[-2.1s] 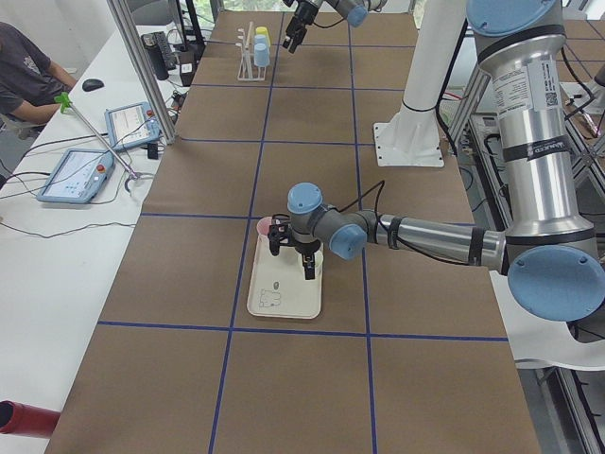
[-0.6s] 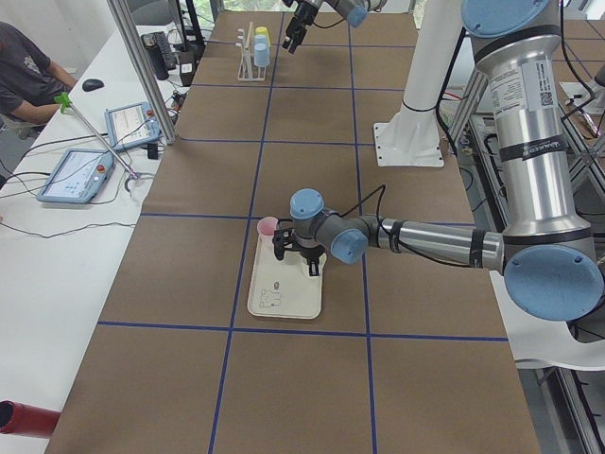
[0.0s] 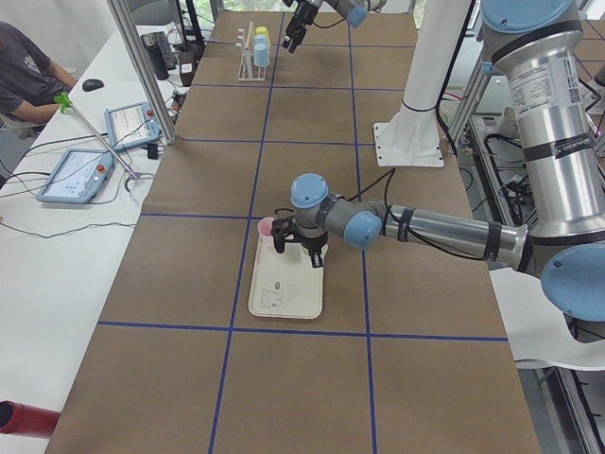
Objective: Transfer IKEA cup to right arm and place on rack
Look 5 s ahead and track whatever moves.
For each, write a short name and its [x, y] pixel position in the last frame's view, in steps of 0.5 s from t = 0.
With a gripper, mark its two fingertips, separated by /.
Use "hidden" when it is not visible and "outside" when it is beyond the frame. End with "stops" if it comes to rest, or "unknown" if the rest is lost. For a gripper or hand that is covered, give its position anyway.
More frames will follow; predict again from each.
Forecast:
cream cup: [314, 251] [291, 209] [268, 167] [250, 133] hidden hidden hidden [281, 72] [283, 71] [287, 70] [289, 71]
robot's left gripper: [315, 261]/[315, 260] [283, 226]/[283, 225] [253, 166]/[253, 165] [257, 133]/[256, 132] [264, 112]/[264, 111] [269, 97]/[269, 96] [277, 91]/[277, 90] [287, 82]/[286, 81] [291, 80]/[291, 79] stops
robot's right gripper: [284, 49]/[290, 54] [285, 49]/[290, 54] [285, 47]/[291, 53] [284, 43]/[291, 52] [282, 44]/[290, 55] [282, 43]/[289, 58] [283, 47]/[290, 64] [286, 55]/[293, 73] stops

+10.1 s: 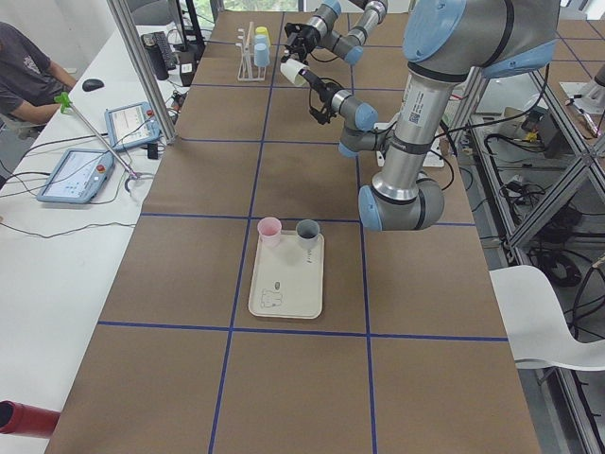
cream cup: [294, 72] [281, 63] [260, 50] [248, 36] [238, 22] [233, 14] [233, 14] [232, 14] [233, 17] [235, 22] [237, 27]
robot's left gripper: [311, 84]/[300, 71] [310, 84]/[300, 71] [308, 87]/[301, 70] [292, 108]/[286, 87] [272, 112]/[265, 88] [273, 114]/[266, 89] [271, 122]/[265, 99] stops
robot's right gripper: [283, 63]/[288, 76] [270, 54]/[275, 67] [250, 38]/[254, 50] [235, 26]/[239, 33] [225, 11]/[230, 13] [226, 5]/[231, 1] [230, 5]/outside [223, 9]/[229, 2] [223, 12]/[229, 5] [226, 18]/[231, 11] [228, 20]/[234, 12]

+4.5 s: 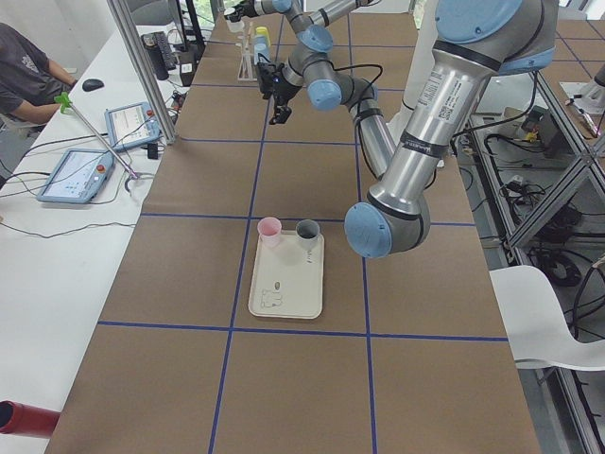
cream cup: [235, 22] [237, 27] [239, 33] [240, 37] stops
robot's left gripper: [271, 124]/[265, 101] [271, 123]/[266, 100] [271, 123]/[266, 100] [271, 123]/[266, 100] [272, 121]/[267, 98] [270, 121]/[265, 97] [267, 143]/[264, 122] [275, 179]/[275, 159] [287, 216]/[288, 194] [289, 235]/[287, 213] [295, 243]/[293, 221]
robot's right gripper: [226, 18]/[231, 11] [228, 20]/[234, 12] [230, 21]/[235, 14] [232, 23]/[239, 13] [232, 22]/[239, 12] [228, 11]/[233, 3] [230, 8]/[236, 3] [238, 16]/[245, 20] [247, 31]/[255, 39] [251, 39]/[259, 47] [252, 41]/[260, 49]

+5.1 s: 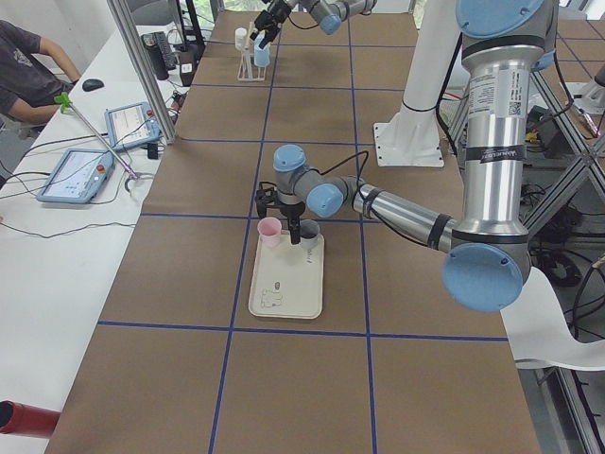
grey cup: [307, 234] [307, 234] [307, 234] [307, 234] [307, 234] [307, 234] [307, 229] [308, 215] [308, 202] [296, 174] [276, 136]
robot's left gripper: [295, 243]/[293, 221] [304, 252]/[302, 229] [310, 250]/[308, 227] [311, 248]/[310, 229] [311, 246]/[310, 231] [313, 246]/[312, 232] [313, 243]/[313, 239] [313, 239]/[313, 238] [317, 214]/[317, 214] [299, 177]/[298, 176] [282, 140]/[282, 140]

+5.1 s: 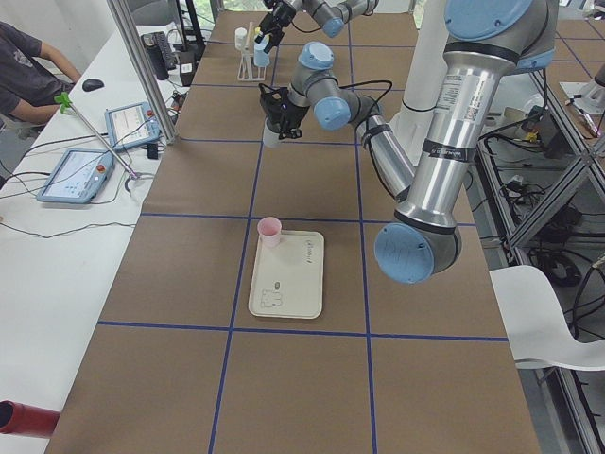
grey cup: [273, 131] [266, 105] [267, 93] [271, 90] [277, 85] [282, 81] [286, 79] [290, 78] [292, 75] stops
robot's left gripper: [280, 137]/[280, 137] [274, 114]/[274, 114] [272, 98]/[272, 97] [277, 98]/[277, 98] [286, 95]/[285, 94] [289, 90]/[288, 90] [294, 87]/[293, 86] [298, 86]/[297, 85] [301, 83]/[301, 83] stops
robot's right gripper: [257, 44]/[265, 53] [259, 41]/[267, 54] [262, 40]/[271, 55] [273, 46]/[281, 62] [281, 54]/[289, 71] [283, 58]/[292, 76] [284, 61]/[293, 79] stops

